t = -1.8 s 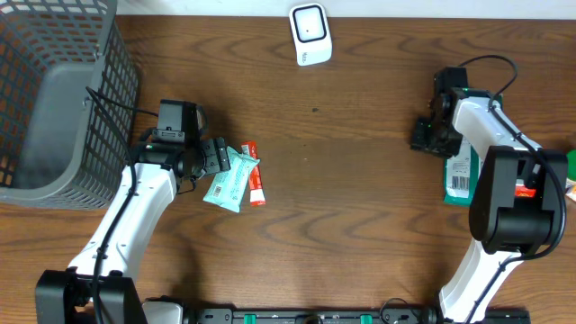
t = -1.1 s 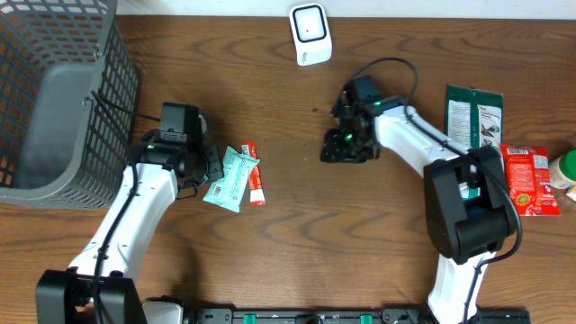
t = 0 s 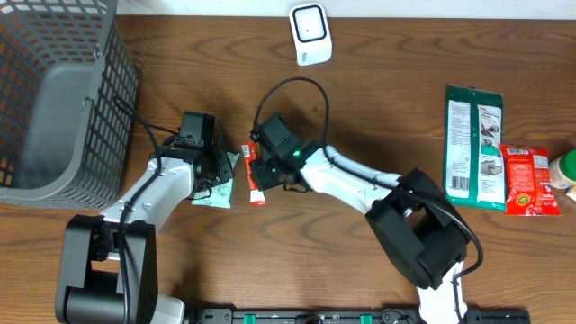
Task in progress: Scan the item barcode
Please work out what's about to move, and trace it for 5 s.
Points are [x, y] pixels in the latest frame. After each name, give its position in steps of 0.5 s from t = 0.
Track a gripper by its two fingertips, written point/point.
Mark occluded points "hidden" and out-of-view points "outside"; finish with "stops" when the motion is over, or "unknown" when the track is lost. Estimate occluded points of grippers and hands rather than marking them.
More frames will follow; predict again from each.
red stick sachet: [254, 173] [276, 165] [301, 164] [325, 163] [324, 164] [323, 162] [315, 153] [283, 140] [276, 145] [254, 166] [234, 186]
robot's left gripper: [213, 175]/[220, 172] [211, 176]/[224, 171] [211, 176]/[226, 170] [208, 176]/[232, 167] [209, 176]/[233, 168] [209, 176]/[233, 168] [237, 151]/[258, 146] [274, 139]/[289, 139] [279, 139]/[280, 139] [237, 163]/[238, 163] [230, 179]/[232, 179]
robot's right gripper: [253, 177]/[270, 171] [274, 178]/[279, 176] [325, 170]/[340, 166] [335, 172]/[341, 170] [330, 173]/[338, 170] [329, 174]/[329, 174] [321, 165]/[321, 165] [293, 151]/[293, 151] [289, 161]/[300, 157] [300, 180]/[320, 173] [270, 196]/[287, 186]

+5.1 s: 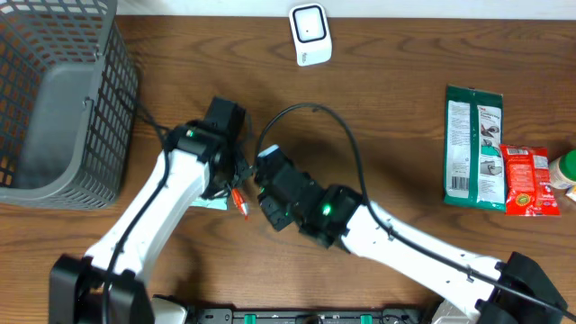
red stick sachet: [234, 189] [224, 173] [232, 169] [242, 177] [248, 181] [254, 185] [263, 185] [264, 187] [262, 188] [261, 189] [266, 175]
robot's left gripper: [229, 181]/[230, 180] [220, 166]/[221, 166] [231, 169]/[232, 168] [243, 176]/[244, 175] [246, 181]/[247, 180] [248, 182]/[249, 181] [239, 180]/[262, 160] [189, 169]/[213, 148] [173, 164]/[202, 141] [163, 158]/[193, 135] [162, 158]/[191, 135]
robot's right gripper: [265, 199]/[281, 187] [268, 192]/[283, 180] [251, 215]/[265, 198] [235, 224]/[245, 202] [248, 221]/[255, 202] [260, 204]/[260, 204] [266, 195]/[266, 195] [261, 201]/[279, 190] [267, 208]/[273, 204] [269, 209]/[277, 204] [274, 206]/[274, 206]

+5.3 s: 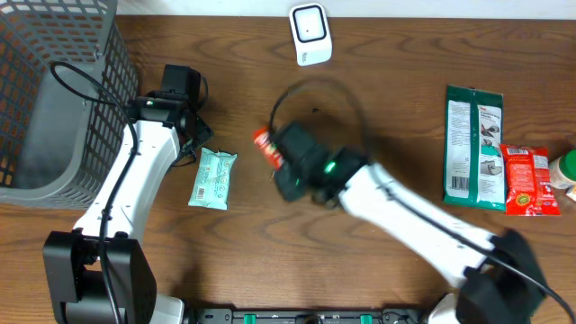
red stick sachet: [274, 157] [285, 110] [297, 63] [307, 26] [310, 32] [339, 27] [420, 47] [485, 128] [483, 155] stops
robot's left gripper: [161, 158]/[191, 135] [161, 158]/[191, 135] [161, 158]/[191, 135] [161, 158]/[191, 135] [161, 158]/[191, 135] [161, 158]/[191, 135] [161, 158]/[191, 135] [161, 158]/[191, 135] [164, 157]/[188, 139] [173, 187]/[184, 180] [199, 192]/[211, 185]
robot's right gripper: [289, 172]/[289, 172] [320, 88]/[320, 88] [306, 39]/[306, 39] [313, 56]/[313, 56] [315, 58]/[315, 58] [334, 45]/[334, 45] [441, 61]/[441, 61] [482, 150]/[493, 154] [433, 140]/[471, 159] [344, 142]/[373, 151] [300, 159]/[328, 161]

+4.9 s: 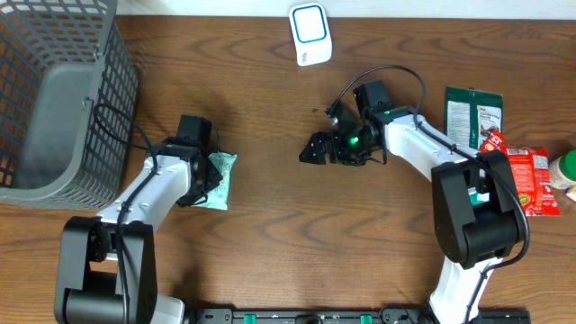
mint green wipes packet: [212, 179] [259, 184] [267, 184] [268, 183] [276, 183] [281, 184] [281, 184] [281, 186] [279, 181] [274, 170] [268, 160]
robot's left gripper: [193, 192]/[204, 184] [246, 194]/[259, 190] [248, 185]/[262, 183] [233, 188]/[239, 186] [246, 182]/[254, 179] [253, 185]/[262, 181] [253, 185]/[262, 181] [253, 184]/[262, 181] [219, 175]/[227, 171] [254, 188]/[262, 186] [250, 185]/[258, 184]
robot's right gripper: [302, 158]/[329, 160] [300, 158]/[328, 161] [300, 158]/[328, 161] [287, 166]/[315, 164] [294, 173]/[317, 174] [282, 179]/[297, 178] [282, 182]/[288, 182] [282, 183]/[283, 183] [282, 186]/[282, 186] [278, 165]/[278, 165] [270, 157]/[271, 157]

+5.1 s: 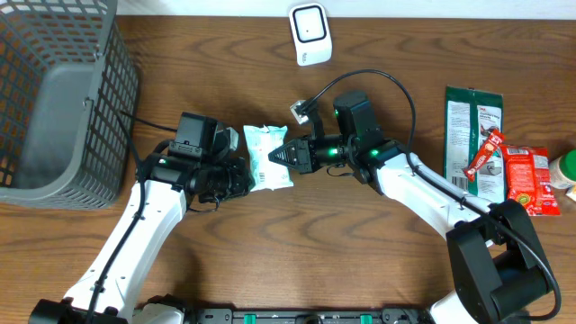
mint green wipes packet: [267, 157] [305, 147] [342, 92] hidden hidden [295, 15] [297, 23] [327, 26] [423, 75] [450, 152] [445, 161]
robot's left gripper: [243, 184]/[251, 182] [198, 158]/[209, 153] [170, 159]/[205, 143] stops
robot's right gripper: [270, 157]/[270, 157] [299, 156]/[299, 156] [349, 99]/[349, 99] [338, 17]/[338, 17] [300, 1]/[300, 1] [296, 15]/[296, 15] [300, 29]/[300, 29] [321, 11]/[322, 11] [432, 81]/[432, 81] [440, 150]/[449, 151] [424, 148]/[466, 151]

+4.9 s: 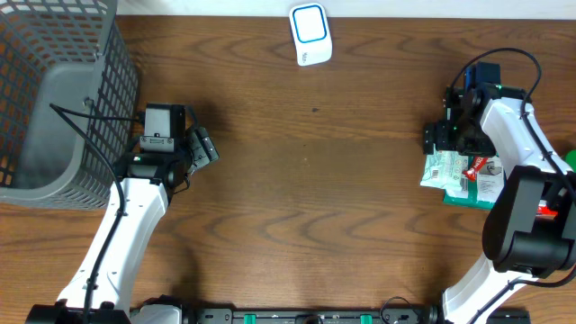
robot's left gripper: [168, 159]/[204, 143] [168, 159]/[204, 143] [168, 159]/[204, 143] [168, 159]/[204, 143] [168, 159]/[204, 143] [168, 159]/[204, 143] [168, 159]/[204, 143] [168, 159]/[204, 143] [168, 159]/[204, 143] [168, 159]/[204, 143] [134, 146]/[175, 128]
robot's right gripper: [426, 149]/[468, 151] [423, 148]/[465, 151] [423, 148]/[465, 151] [420, 116]/[470, 112] [459, 126]/[528, 120] [460, 198]/[530, 194] [444, 176]/[511, 171] [413, 181]/[464, 175] [409, 186]/[458, 181] stops

